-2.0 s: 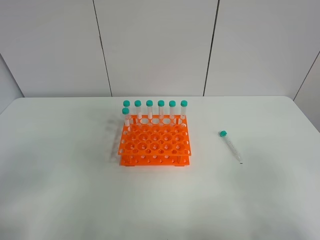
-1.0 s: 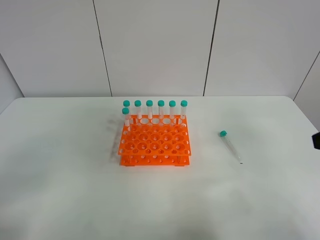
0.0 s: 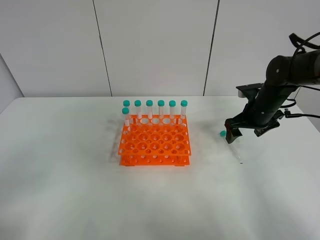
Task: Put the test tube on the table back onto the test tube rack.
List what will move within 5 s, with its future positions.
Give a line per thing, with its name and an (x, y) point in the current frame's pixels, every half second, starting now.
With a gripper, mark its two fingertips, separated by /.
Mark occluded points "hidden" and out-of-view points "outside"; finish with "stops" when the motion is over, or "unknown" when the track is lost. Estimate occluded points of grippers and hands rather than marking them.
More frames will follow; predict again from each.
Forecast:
clear test tube with green cap: (231, 146) (231, 146) (231, 146) (231, 146) (237, 133) (228, 120) (198, 122) (179, 122) (169, 119) (160, 117) (160, 113)
left gripper: outside outside outside outside outside outside outside outside outside (91, 70)/(80, 90) (108, 67)/(101, 88)
right gripper: (229, 143)/(258, 136) (222, 153)/(249, 148) (221, 152)/(248, 146) (223, 155)/(246, 150) (238, 142)/(244, 139) (230, 132)/(236, 129) (203, 137)/(208, 133) (185, 139)/(190, 134) (174, 136)/(179, 131) (165, 134)/(171, 129) (164, 130)/(170, 125)

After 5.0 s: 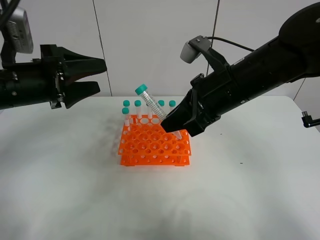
clear test tube with green cap: (160, 113) (161, 111) (161, 111) (161, 110) (161, 109) stops
left gripper: (106, 67)/(99, 88) (134, 70)/(120, 89) (143, 76)/(129, 93) (151, 67)/(137, 86) (162, 72)/(146, 90) (160, 73)/(146, 90) (159, 74)/(147, 88) (159, 75)/(147, 87) (155, 79)/(149, 86) stops
right gripper: (165, 130)/(170, 125) (164, 128)/(170, 123) (164, 128)/(169, 123) (163, 126)/(169, 122) (163, 125)/(169, 120) (163, 124)/(169, 120) (163, 121)/(169, 118) (163, 122)/(169, 118) (162, 122)/(169, 118) (156, 128)/(170, 114) (174, 118)/(198, 106)

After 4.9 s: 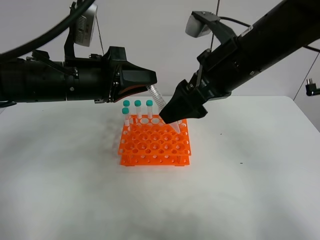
clear test tube with green cap: (162, 107) (162, 107) (162, 107) (162, 107) (163, 107) (163, 108) (163, 107) (145, 98) (107, 85) (120, 95) (137, 108)
left gripper: (156, 78)/(150, 85) (156, 78)/(150, 85) (156, 78)/(150, 85) (156, 78)/(150, 85) (156, 78)/(150, 85) (157, 79)/(150, 86) (157, 77)/(150, 84) (141, 71)/(134, 77) (109, 64)/(100, 67) (128, 90)/(121, 80) (148, 107)/(143, 93)
right gripper: (162, 120)/(183, 106) (214, 112)/(245, 104) (256, 115)/(294, 111) (275, 143)/(319, 136) outside outside outside outside outside outside outside

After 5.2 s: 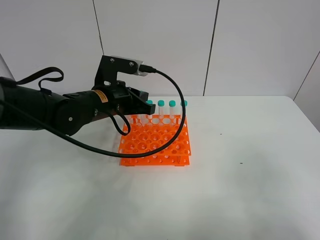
clear test tube with green cap: (142, 111) (140, 110) (139, 111) (139, 114) (139, 115) (138, 117) (138, 118) (138, 122) (138, 124) stops
left gripper: (154, 109)/(147, 97) (153, 109)/(145, 96) (152, 110)/(144, 97) (153, 114)/(145, 100) (153, 115)/(145, 101) (152, 117)/(144, 103) (152, 118)/(144, 105) (152, 122)/(144, 108) (151, 124)/(144, 111) stops

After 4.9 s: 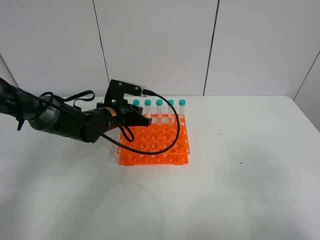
left gripper: (150, 122)/(142, 110) (150, 122)/(142, 110) (150, 122)/(142, 110) (150, 121)/(141, 110) (150, 119)/(142, 109) (150, 114)/(145, 104) (138, 95)/(131, 84) (95, 139)/(69, 136) (65, 148)/(40, 146) (30, 165)/(12, 163) outside

